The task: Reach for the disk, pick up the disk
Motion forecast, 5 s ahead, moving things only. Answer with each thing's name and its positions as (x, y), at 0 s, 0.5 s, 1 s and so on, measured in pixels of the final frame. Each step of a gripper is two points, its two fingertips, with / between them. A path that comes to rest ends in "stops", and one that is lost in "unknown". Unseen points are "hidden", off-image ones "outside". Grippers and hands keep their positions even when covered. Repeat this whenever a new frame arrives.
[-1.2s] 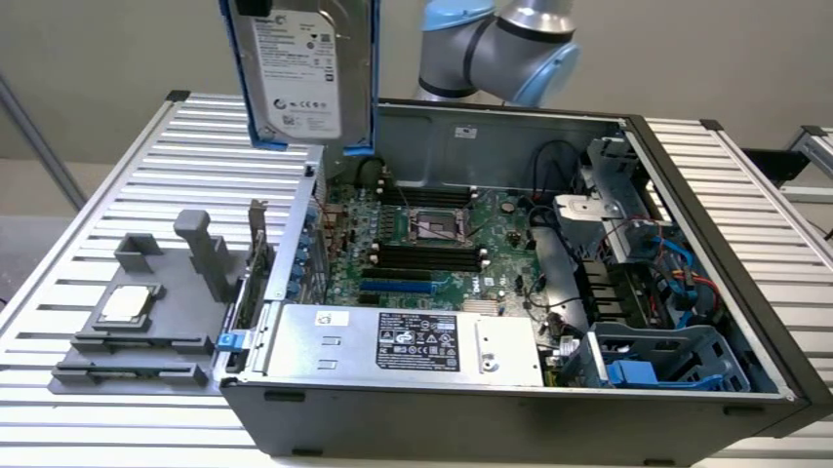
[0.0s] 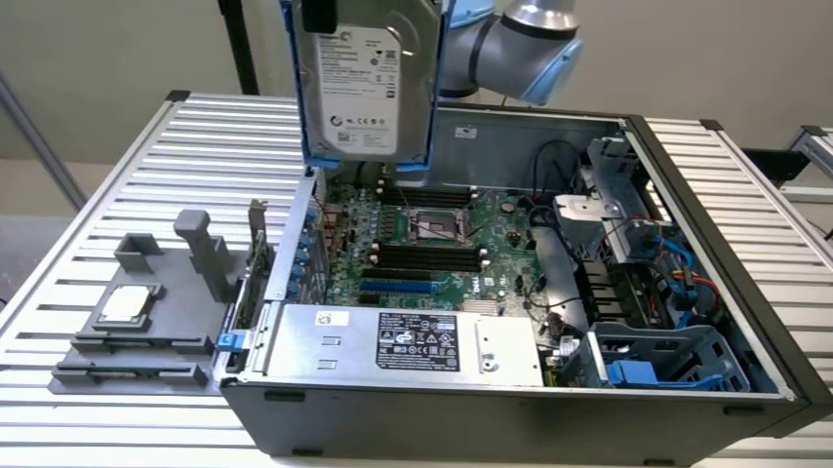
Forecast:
hard drive in blue caddy: (367, 69) (397, 74) (431, 80) (463, 85) (496, 90) (528, 95) (560, 102) (591, 110) (622, 118) (653, 127) (685, 138)
gripper: (324, 13)/(320, 26) (356, 18)/(353, 31) (388, 22)/(387, 36) (420, 26)/(421, 41) (453, 32)/(455, 47) (484, 39)/(488, 54) (515, 46)/(521, 62) (547, 54)/(555, 71) (580, 63)/(589, 79) (613, 72)/(624, 89) (647, 81)/(660, 99)

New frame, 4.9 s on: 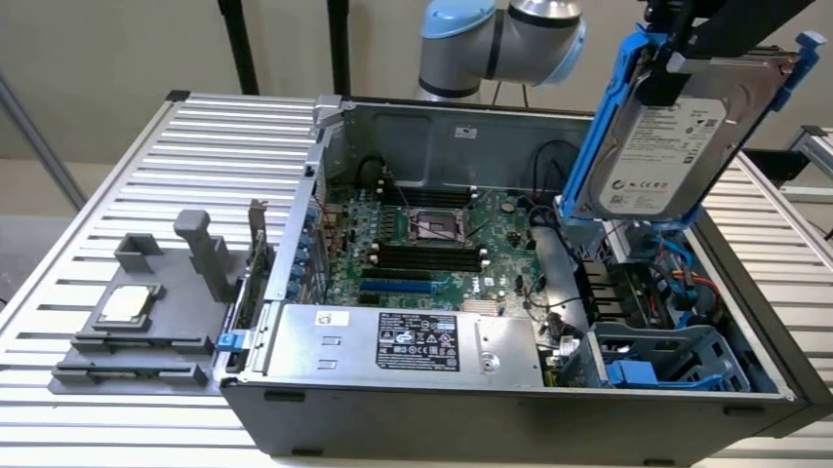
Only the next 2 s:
hard drive in blue caddy: (679, 135) (707, 149) (730, 167) (746, 193) (763, 218)
gripper: (640, 79)/(653, 97) (670, 90)/(684, 109) (693, 107)/(710, 128) (715, 130)/(734, 153) (736, 157)/(757, 183)

